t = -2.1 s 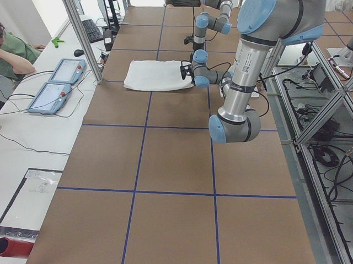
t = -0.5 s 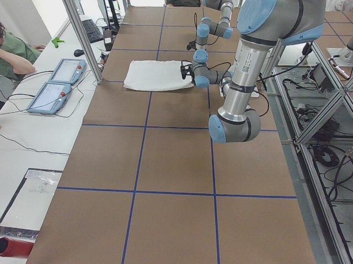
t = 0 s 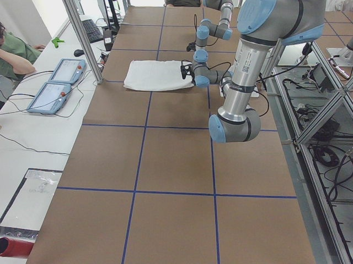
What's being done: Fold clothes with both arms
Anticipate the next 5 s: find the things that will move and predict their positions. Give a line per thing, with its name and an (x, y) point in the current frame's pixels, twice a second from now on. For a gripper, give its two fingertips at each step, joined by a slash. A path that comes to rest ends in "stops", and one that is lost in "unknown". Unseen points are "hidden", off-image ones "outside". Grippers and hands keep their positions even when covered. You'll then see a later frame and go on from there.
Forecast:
white cloth: (160, 76) (160, 76) (161, 76) (161, 75) (161, 75) (162, 75) (173, 77) (180, 79) (177, 80) (174, 81) (172, 81)
robot's left gripper: (193, 83)/(193, 82) (193, 82)/(193, 82) (193, 82)/(193, 82) (193, 82)/(193, 82) (193, 82)/(193, 82) (194, 80)/(194, 80) (207, 75)/(207, 74) (218, 72)/(218, 71) (202, 71)/(202, 71) (178, 75)/(177, 75) (169, 81)/(169, 81)
robot's right gripper: (195, 71)/(202, 65) (196, 71)/(201, 65) (196, 71)/(201, 67) (197, 71)/(200, 68) (197, 70)/(197, 69) (197, 67)/(198, 67) (207, 65)/(207, 65) (213, 61)/(213, 61) (195, 58)/(195, 58) (178, 60)/(179, 60) (169, 62)/(169, 62)

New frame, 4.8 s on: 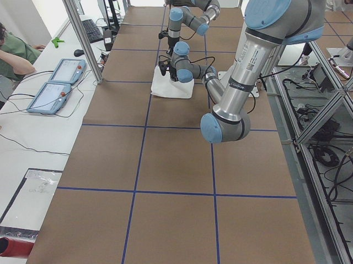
robot's left gripper: (171, 79)/(171, 79) (166, 81)/(166, 80) (163, 82)/(163, 82) (163, 85)/(161, 79) (161, 88)/(157, 77) (147, 97)/(146, 84) (129, 112)/(132, 99) (112, 135)/(121, 122) (112, 157)/(124, 143) (125, 176)/(134, 159) (135, 186)/(142, 168)
robot's right gripper: (172, 62)/(172, 61) (166, 62)/(166, 62) (163, 64)/(163, 64) (159, 65)/(162, 63) (156, 65)/(163, 60) (152, 55)/(158, 50) (147, 36)/(151, 31) (153, 13)/(154, 9) (161, 3)/outside (168, 1)/outside (172, 3)/outside

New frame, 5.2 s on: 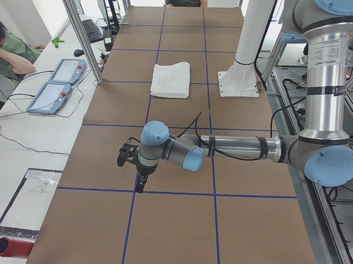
robot's left gripper: (139, 190)/(145, 171) (149, 196)/(154, 178) (155, 194)/(160, 175) (156, 192)/(161, 173) stops

